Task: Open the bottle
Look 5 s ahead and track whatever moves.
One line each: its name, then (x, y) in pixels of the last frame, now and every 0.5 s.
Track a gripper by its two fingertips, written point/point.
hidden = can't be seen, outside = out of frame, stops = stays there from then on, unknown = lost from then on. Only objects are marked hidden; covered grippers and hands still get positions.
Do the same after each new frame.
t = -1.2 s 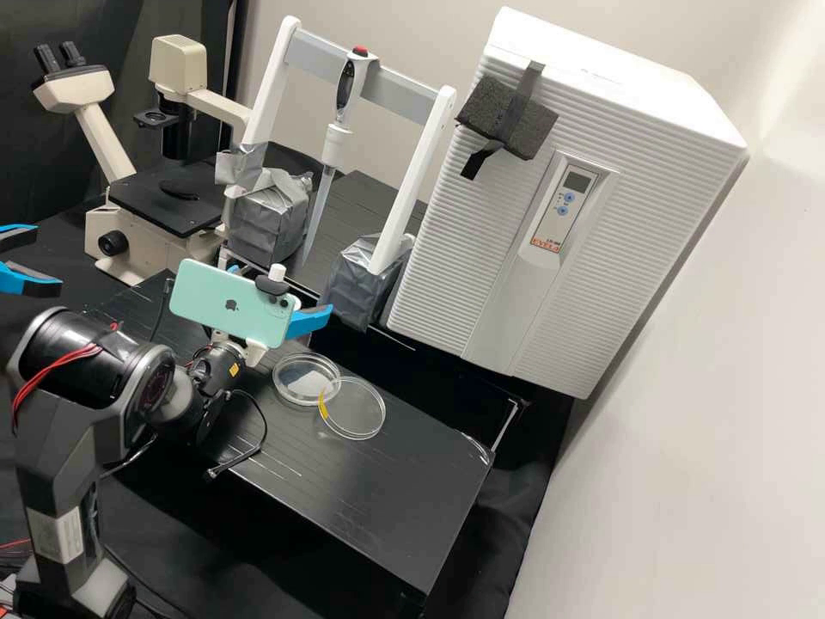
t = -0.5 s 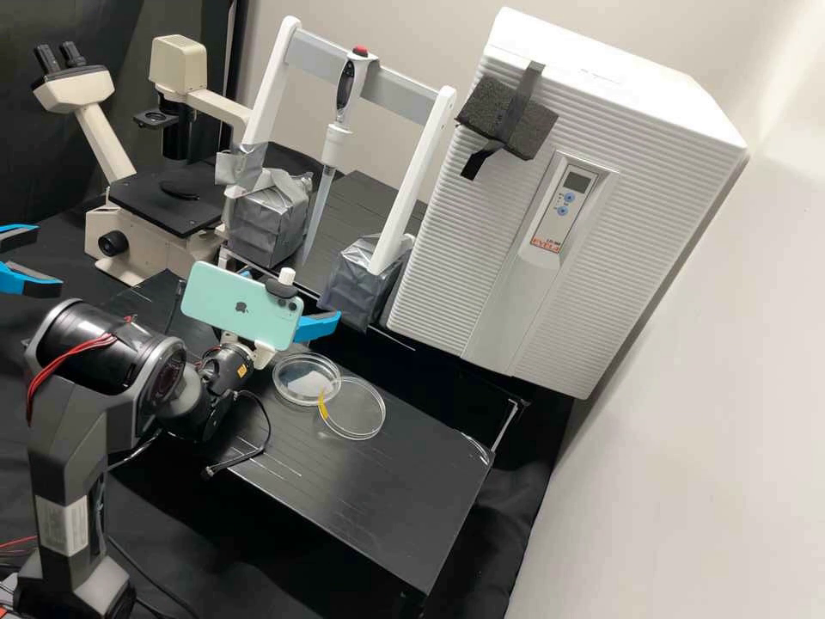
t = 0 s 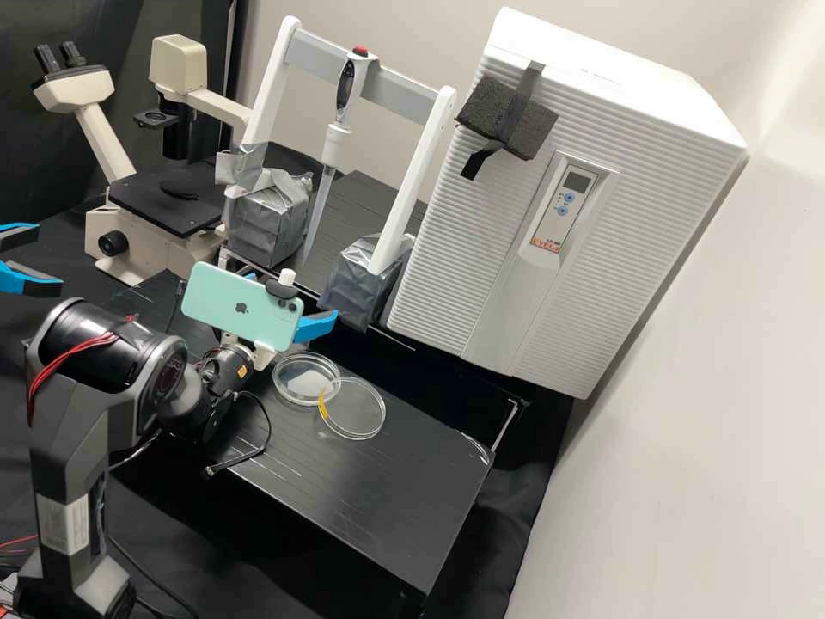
white bottle cap: hidden hidden hidden hidden hidden hidden (292, 293) (289, 287) (269, 305) (248, 324) (241, 333)
robot's left gripper: (41, 283)/(20, 232) (41, 283)/(20, 232) (41, 283)/(20, 232) (41, 283)/(20, 232) (41, 282)/(20, 231) (42, 280)/(19, 228) (42, 279)/(19, 228) (42, 278)/(18, 226) (42, 278)/(18, 226) (40, 265)/(2, 209) (41, 259)/outside
robot's right gripper: (309, 296)/(282, 283) (309, 297)/(282, 284) (312, 298)/(285, 286) (313, 298)/(285, 285) (314, 289)/(286, 276) (309, 284)/(280, 270) (274, 303)/(242, 291) (261, 324)/(229, 314) (302, 347)/(184, 310) (303, 333)/(182, 296) (313, 325)/(191, 281)

